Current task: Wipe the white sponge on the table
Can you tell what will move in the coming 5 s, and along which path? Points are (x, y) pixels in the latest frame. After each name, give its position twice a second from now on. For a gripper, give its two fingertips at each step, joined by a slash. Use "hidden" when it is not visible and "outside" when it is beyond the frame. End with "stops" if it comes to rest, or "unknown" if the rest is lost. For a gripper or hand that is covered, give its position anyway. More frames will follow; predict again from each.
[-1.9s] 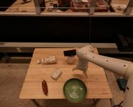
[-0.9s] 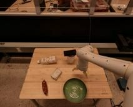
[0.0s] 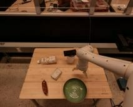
white sponge: (56, 74) (56, 74) (56, 74) (56, 74) (56, 74) (56, 74) (56, 74) (59, 74) (64, 73) (64, 71) (57, 73)
robot's right gripper: (86, 77)/(73, 71) (78, 70)/(66, 64) (73, 69)/(61, 62) (69, 72)/(57, 67) (63, 76)/(50, 71) (60, 76)/(48, 72) (57, 75)/(51, 72) (60, 75)/(54, 72) (67, 74)/(61, 71) (65, 71)/(60, 69) (58, 73)/(52, 71)

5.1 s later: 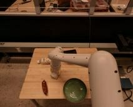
white sponge: (56, 73) (55, 79) (60, 78) (64, 73) (58, 72) (54, 76) (56, 80) (63, 76) (61, 73) (57, 73) (54, 78)
robot's right gripper: (57, 74)/(51, 72) (56, 79)/(50, 77) (62, 79)/(56, 77) (67, 73)/(61, 71) (61, 72)/(55, 69) (54, 76)/(48, 74) (58, 81)/(51, 79) (65, 77)/(59, 75) (64, 73)/(59, 70) (57, 72)/(51, 69) (53, 77)/(47, 75)

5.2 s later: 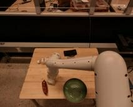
white sponge: (52, 79) (58, 76) (63, 73) (58, 72) (56, 74) (58, 79) (63, 76) (61, 72) (56, 73) (55, 78) (59, 78)
robot's right gripper: (54, 79)/(47, 77) (62, 79)/(55, 77) (65, 74)/(60, 72) (60, 71)/(55, 69) (55, 76)/(48, 74) (59, 79)/(53, 78) (66, 77)/(59, 75) (64, 72)/(58, 70) (55, 73)/(49, 71) (55, 79)/(48, 77) (62, 80)/(56, 78)

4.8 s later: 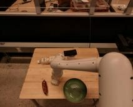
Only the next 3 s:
white sponge: (56, 80) (63, 76) (61, 73) (56, 75) (55, 78) (62, 78) (67, 73)
robot's right gripper: (59, 80)/(52, 79) (66, 77)/(60, 75) (63, 72)/(57, 70) (56, 73)/(50, 71) (56, 79)/(50, 78) (65, 79)/(58, 77) (68, 73)/(63, 71)

